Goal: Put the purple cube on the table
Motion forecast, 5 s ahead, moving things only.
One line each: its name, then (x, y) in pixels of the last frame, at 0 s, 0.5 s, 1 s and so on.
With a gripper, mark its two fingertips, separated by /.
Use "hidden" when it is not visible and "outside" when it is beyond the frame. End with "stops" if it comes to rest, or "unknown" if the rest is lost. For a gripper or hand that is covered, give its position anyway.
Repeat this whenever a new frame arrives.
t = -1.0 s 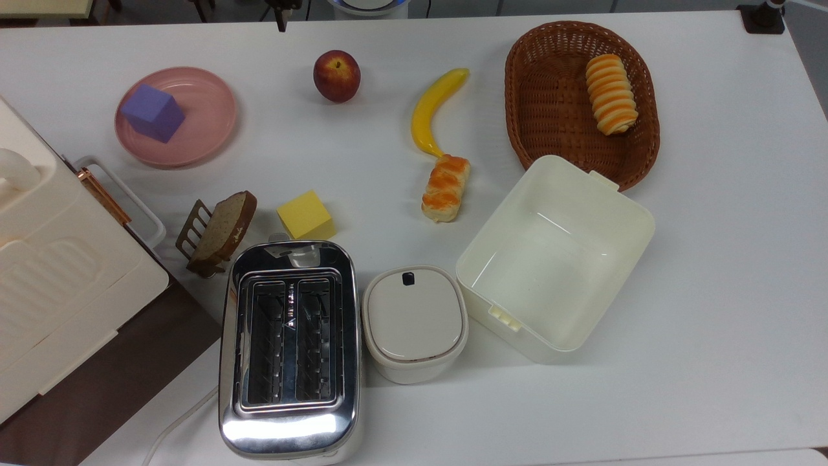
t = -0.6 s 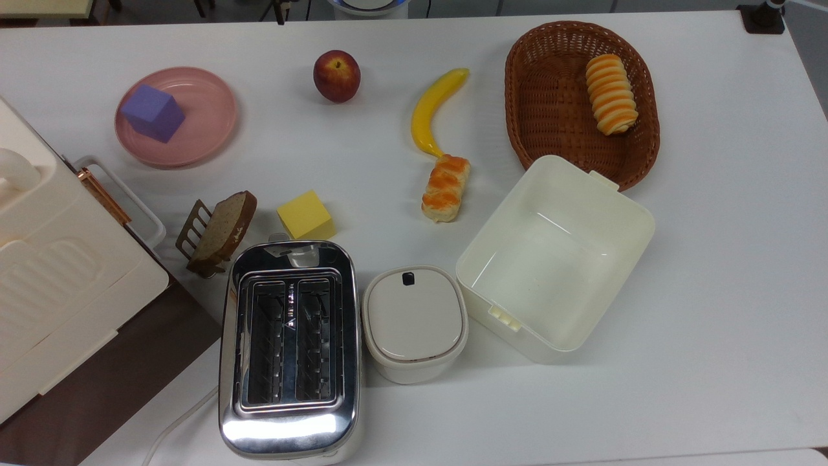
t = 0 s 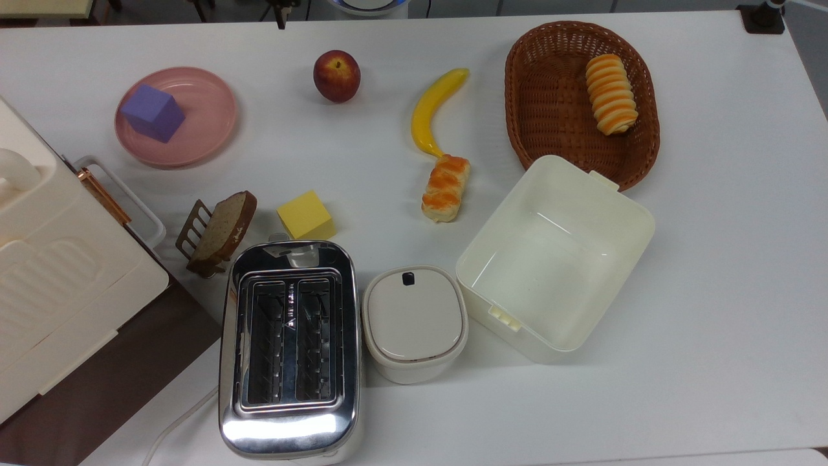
black robot gripper: (204, 22)/(282, 28) (198, 22)/(274, 30) (197, 22)/(274, 30) (195, 23)/(272, 31) (176, 26)/(247, 40) (148, 53)/(204, 78) (110, 39)/(161, 71) (100, 63)/(149, 94) (104, 79)/(154, 109) (107, 85)/(158, 113) (112, 89)/(165, 118)

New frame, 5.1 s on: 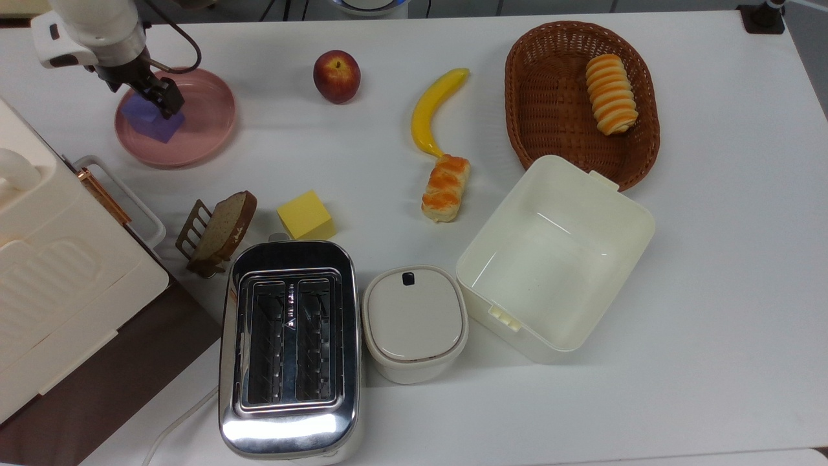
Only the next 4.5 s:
purple cube: (154, 114) (154, 114) (151, 114) (180, 103) (252, 100) (310, 129) (288, 165) stops
black robot gripper: (114, 91)/(167, 119) (123, 101)/(175, 128) (124, 102)/(171, 129) (155, 92)/(198, 118) (228, 90)/(274, 112) (288, 116)/(337, 132) (276, 120)/(335, 142) (252, 100)/(315, 126) (212, 51)/(283, 73) outside

